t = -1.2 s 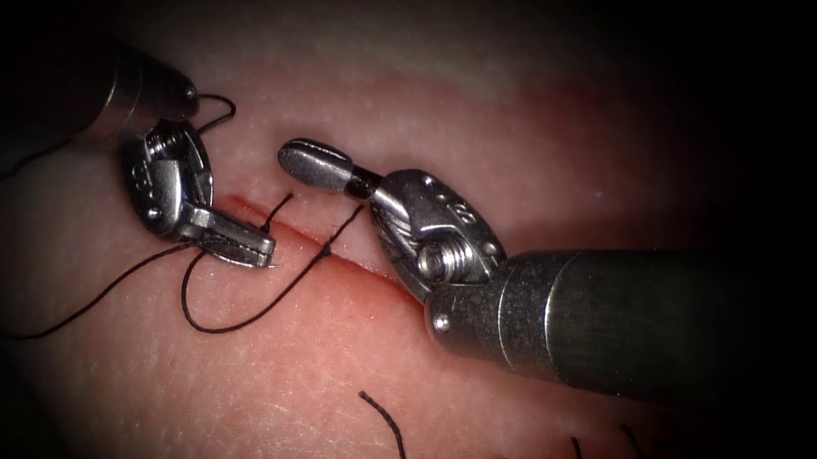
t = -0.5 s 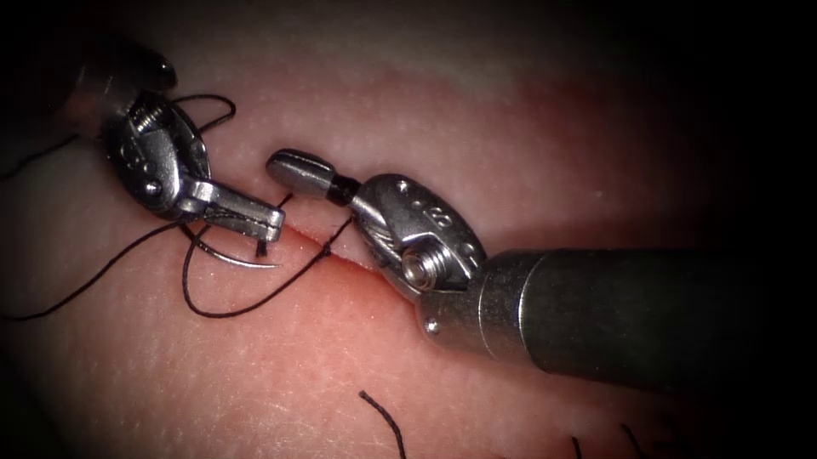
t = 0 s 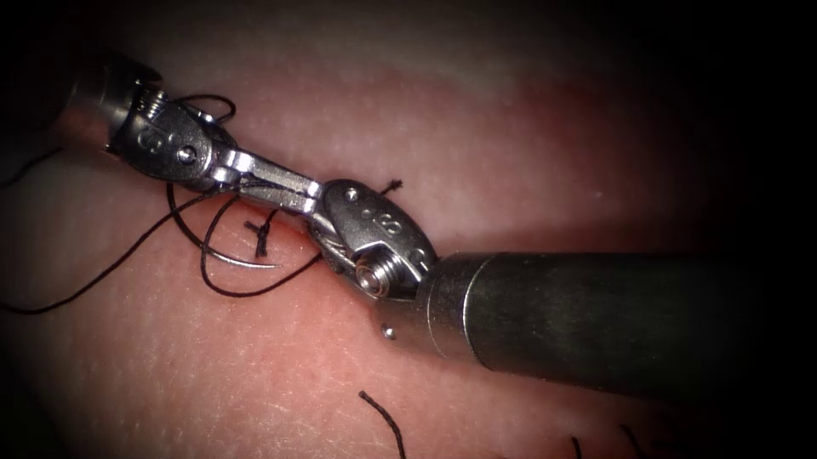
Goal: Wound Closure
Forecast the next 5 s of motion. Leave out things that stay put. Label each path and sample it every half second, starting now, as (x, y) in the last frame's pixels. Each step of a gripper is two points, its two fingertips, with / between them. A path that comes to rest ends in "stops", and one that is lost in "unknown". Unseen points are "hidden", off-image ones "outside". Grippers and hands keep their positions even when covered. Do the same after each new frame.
black suture thread: (208, 219) (207, 208) (204, 201) (209, 203) (213, 204) (211, 207) (204, 211) (199, 216) (202, 225) (208, 236) (215, 249)
left gripper: (319, 189)/(311, 209) (345, 163)/(336, 185) (323, 154)/(314, 175) (331, 149)/(322, 170) (339, 145)/(330, 165) (335, 159)/(326, 179) (323, 187)/(313, 206) (312, 213)/(301, 231) (306, 229)/(296, 248) (305, 246)/(296, 266) (322, 269)/(312, 290)
right gripper: (240, 186)/(244, 176) (200, 210)/(204, 200) (188, 224)/(192, 214) (163, 253)/(165, 241) (138, 281)/(139, 267) (163, 256)/(166, 243) (223, 196)/(227, 184) (271, 153)/(277, 142) (284, 170)/(301, 155) (303, 184)/(335, 165) (320, 211)/(352, 199)

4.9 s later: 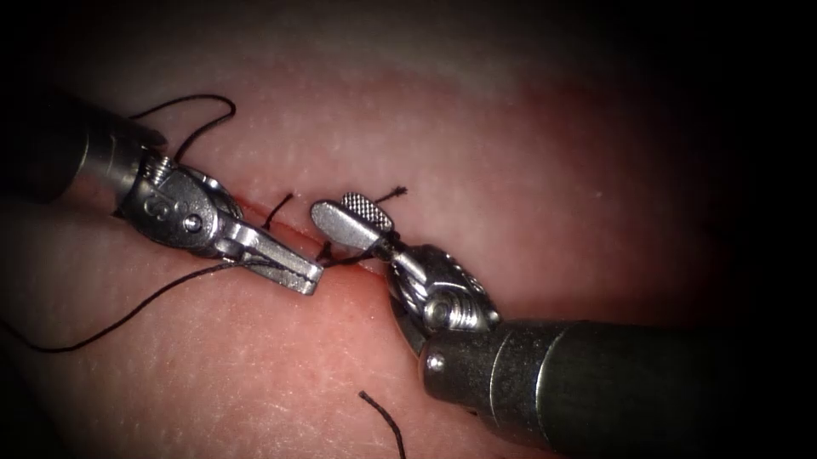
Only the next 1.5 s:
left gripper: (320, 270)/(310, 292) (329, 265)/(319, 284) (339, 263)/(329, 282) (346, 262)/(337, 282)
right gripper: (313, 208)/(346, 195) (347, 223)/(374, 217) (360, 209)/(384, 205) (367, 201)/(389, 201)

